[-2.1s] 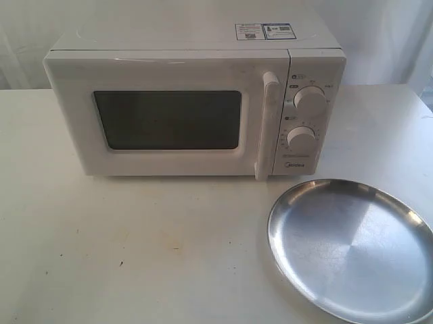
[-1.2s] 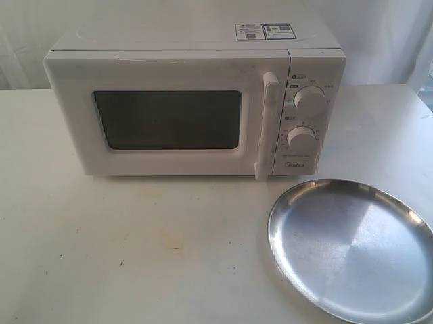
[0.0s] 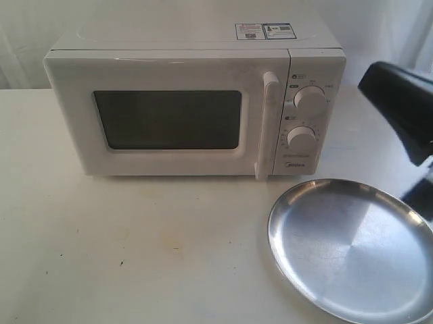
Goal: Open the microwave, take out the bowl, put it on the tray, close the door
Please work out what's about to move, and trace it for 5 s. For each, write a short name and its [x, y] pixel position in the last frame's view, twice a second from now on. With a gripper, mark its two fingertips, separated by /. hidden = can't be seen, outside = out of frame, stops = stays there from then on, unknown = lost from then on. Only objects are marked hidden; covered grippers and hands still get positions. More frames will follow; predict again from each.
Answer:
robot's right gripper: [345, 100]/[345, 100] [262, 156]/[262, 156] [234, 146]/[249, 125] [221, 162]/[230, 144] [222, 159]/[227, 149] [224, 162]/[228, 152] [217, 161]/[221, 152] [208, 171]/[217, 148] [206, 173]/[215, 149] [206, 186]/[215, 161] [217, 178]/[224, 156]

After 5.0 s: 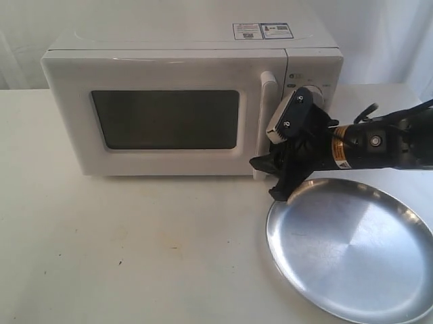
white microwave door: [167, 113] [168, 113] [168, 113] [168, 113] [168, 113] [168, 113] [168, 116] [167, 130] [158, 145] [118, 182] [57, 190]
robot's right gripper: [217, 178]/[224, 156] [222, 178]/[222, 178] [221, 190]/[221, 190] [280, 134]/[280, 134] [244, 167]/[265, 138] [225, 161]/[237, 135] [217, 168]/[225, 145] [212, 206]/[211, 195] [217, 239]/[217, 227] [217, 260]/[217, 253] [187, 194]/[200, 164]

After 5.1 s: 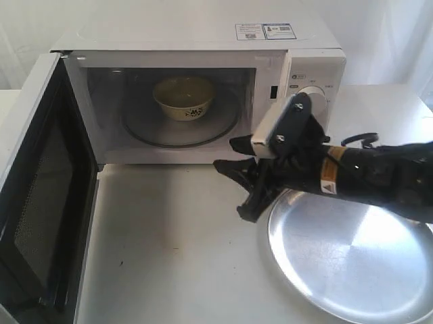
cream patterned bowl: [183, 99] [183, 99] [183, 99] [183, 99] [183, 99] [184, 102] [186, 107] [188, 112] [230, 157] [283, 191] [335, 225]
robot's right gripper: [178, 176]/[192, 148] [140, 147]/[147, 121] [127, 130]/[132, 104] [120, 135]/[123, 118] [120, 143]/[124, 112] [120, 131]/[125, 101] [128, 124]/[128, 121] [111, 135]/[113, 132] [208, 258]/[210, 254] [312, 238]/[315, 235] [299, 257]/[302, 254]

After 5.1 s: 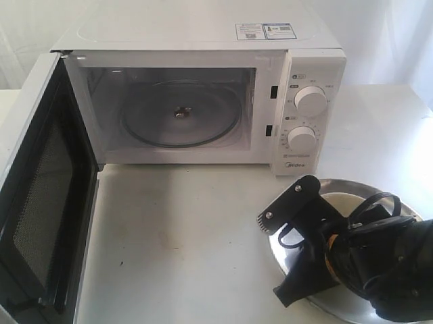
white microwave door: [45, 192] [45, 192] [45, 192] [45, 192] [45, 192] [45, 192] [46, 193] [82, 172] [164, 117] [169, 113] [169, 113]
cream patterned bowl: [346, 232] [349, 238] hidden [350, 240] stops
robot's right gripper: [290, 261]/[292, 258] [292, 269]/[298, 261] [260, 246]/[284, 221] [88, 295]/[88, 294] outside outside outside outside [157, 43]/[157, 43] outside [53, 314]/[53, 313]

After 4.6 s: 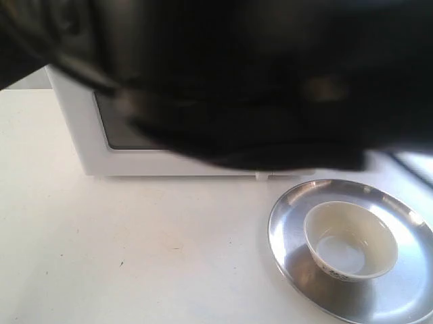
robot's right gripper: outside outside [289, 244]/[289, 244] outside outside outside outside outside outside outside outside

